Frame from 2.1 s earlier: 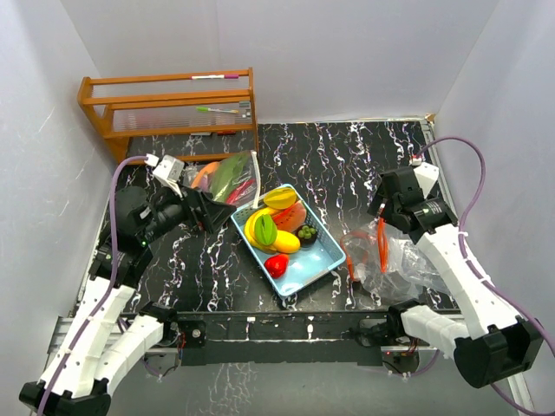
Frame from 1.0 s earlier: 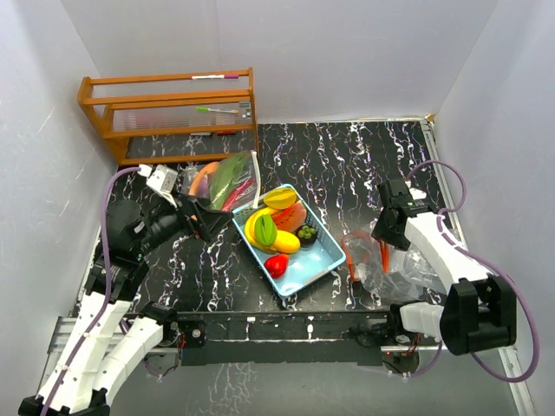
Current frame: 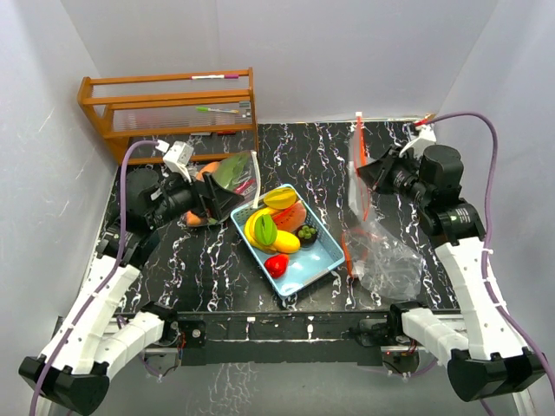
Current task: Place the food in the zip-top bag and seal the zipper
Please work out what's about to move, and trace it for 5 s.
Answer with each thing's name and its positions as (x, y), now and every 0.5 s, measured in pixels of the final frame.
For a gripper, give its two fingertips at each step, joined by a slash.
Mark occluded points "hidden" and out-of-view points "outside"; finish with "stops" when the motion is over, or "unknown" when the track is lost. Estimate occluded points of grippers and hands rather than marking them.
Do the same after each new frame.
clear zip-top bag with orange zipper: (360, 173) (311, 192) (280, 203) (281, 202) (278, 194) (273, 181) (253, 178) (222, 180) (185, 185) (207, 198) (212, 200)
robot's left gripper: (221, 189)/(243, 196) (246, 187)/(259, 189) (253, 185)/(266, 183) (256, 186)/(267, 183) (266, 186)/(270, 185) (254, 181)/(255, 181) (216, 170)/(217, 170) (194, 168)/(195, 168) (162, 163)/(163, 164) (194, 180)/(195, 181) (204, 180)/(205, 180)
robot's right gripper: (357, 169)/(359, 170) (308, 191)/(310, 191) (276, 197)/(278, 197) (272, 197)/(274, 196) (269, 199)/(271, 198) (287, 185)/(290, 185) (305, 173)/(308, 172) (246, 190)/(269, 178) (269, 187)/(301, 178) (286, 205)/(317, 202) (283, 210)/(311, 207)

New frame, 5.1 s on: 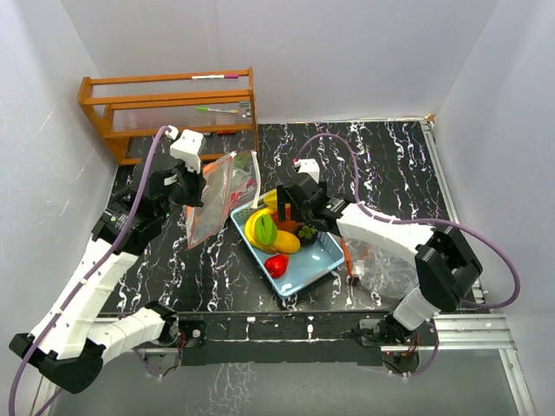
watermelon slice: (288, 218) (279, 217) (283, 219) (284, 220) (289, 227) (292, 226) (292, 227) (296, 230) (297, 216) (281, 209) (247, 209)
dark mangosteen with green top: (306, 235) (304, 232) (304, 232) (304, 232) (309, 231) (310, 229) (311, 230) (316, 233) stops
red apple: (277, 265) (275, 264) (275, 264) (277, 264) (287, 259) stops
yellow mango: (283, 242) (281, 241) (281, 241) (287, 242) (318, 245) (321, 250) (321, 253) (317, 258) stops
green starfruit: (265, 230) (263, 229) (263, 229) (265, 228) (274, 226) (275, 225) (275, 226) (277, 228) stops
robot's left gripper: (204, 180)/(205, 180) (205, 181)/(206, 182) (206, 185)/(207, 185) (209, 186)/(210, 186) (209, 186)/(210, 187) (209, 186)/(210, 187) (211, 188)/(212, 189) (212, 189)/(213, 190) (212, 189)/(213, 190) (213, 189)/(214, 189) (215, 186)/(216, 187)
robot's right gripper: (282, 211)/(310, 208) (294, 212)/(298, 211) (288, 207)/(312, 205) (284, 207)/(307, 208) (293, 203)/(298, 203) (297, 195)/(310, 196) (285, 212)/(311, 215) (292, 216)/(306, 219) (295, 199)/(310, 203) (270, 193)/(282, 191) (237, 198)/(241, 195)

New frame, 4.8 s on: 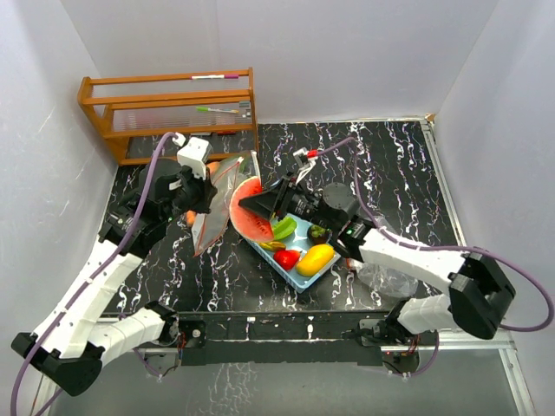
clear zip-top bag with orange zipper: (218, 205) (221, 205) (220, 203) (207, 196) (195, 199) (208, 201) (225, 210) (224, 211) (223, 212) (223, 209) (217, 210)
watermelon slice: (251, 210) (239, 209) (235, 208) (232, 206) (228, 208) (237, 215) (252, 225) (248, 227) (243, 229) (230, 229) (217, 231)
robot's left gripper: (215, 188)/(216, 189) (218, 188)/(219, 189) (220, 187)/(221, 187) (220, 187)/(221, 187) (228, 196)/(229, 196) (223, 196)/(224, 196) (225, 201)/(225, 201) (231, 197)/(231, 197) (230, 202)/(231, 202) (225, 200)/(225, 200) (209, 195)/(210, 195)
robot's right gripper: (241, 199)/(247, 195) (232, 197)/(233, 194) (229, 194)/(231, 193) (228, 192)/(233, 193) (218, 195)/(229, 195) (235, 203)/(249, 204) (245, 213)/(259, 211) (235, 217)/(247, 213) (227, 201)/(240, 199) (222, 202)/(248, 198) (241, 197)/(267, 192)

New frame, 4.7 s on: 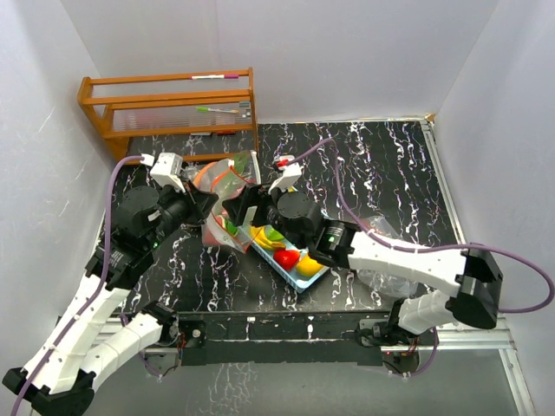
clear zip-top bag with orange zipper: (224, 206) (212, 212) (191, 219) (209, 228) (217, 230) (218, 230) stops
watermelon slice: (221, 229) (213, 232) (187, 234) (207, 245) (216, 247) (217, 247) (219, 248) stops
robot's left gripper: (216, 195)/(217, 195) (191, 191)/(192, 192) (172, 195)/(173, 196) (196, 209)/(197, 209) (205, 208)/(206, 208) (208, 209)/(209, 209) (210, 209)/(211, 209) (211, 209)/(212, 209) (213, 209)/(214, 209) stops
robot's right gripper: (225, 201)/(251, 196) (266, 201)/(295, 201) (294, 233)/(326, 236) (298, 250)/(329, 253) (303, 239)/(334, 243) (302, 228)/(330, 232) (311, 234)/(335, 237) (306, 229)/(328, 231) (276, 220)/(298, 215) (217, 225)/(233, 212) (210, 225)/(226, 211)

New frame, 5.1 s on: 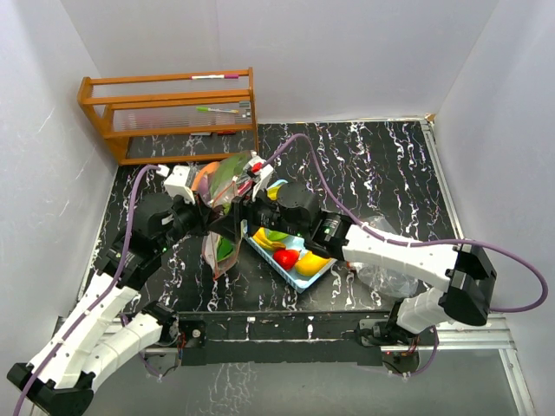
watermelon slice: (222, 248) (221, 247) (216, 245) (209, 245) (204, 246) stops
dark mangosteen with green top: (220, 215) (223, 220) (230, 234) (227, 244) (224, 252) stops
robot's right gripper: (210, 225)/(225, 212) (212, 228)/(228, 217) (220, 226)/(243, 216) (229, 214)/(256, 203) (269, 230)/(302, 229) (271, 248)/(302, 245) (277, 250)/(297, 246) (290, 227)/(298, 226) (281, 236)/(301, 231) (283, 254)/(305, 245) (278, 265)/(299, 255)

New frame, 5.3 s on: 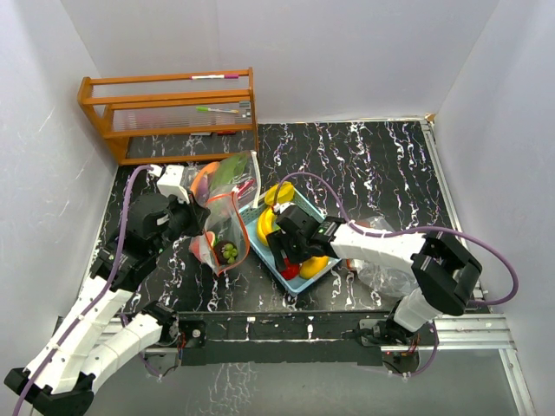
dark mangosteen with green top: (226, 251) (226, 251) (225, 251) (225, 251) (226, 251) (226, 251) (228, 250) (231, 243) (232, 234) (226, 246) (226, 246)
red apple: (289, 269) (289, 266) (292, 261) (296, 256) (293, 224) (242, 218) (229, 220) (223, 223) (214, 225) (218, 226) (219, 226)
robot's right gripper: (278, 266)/(299, 256) (279, 265)/(304, 257) (281, 265)/(305, 259) (288, 261)/(311, 255) (274, 229)/(297, 219) (231, 233)/(246, 219) (215, 235)/(227, 220) (216, 220)/(234, 210) (205, 219)/(233, 204) (230, 213)/(261, 200) (281, 226)/(312, 230)

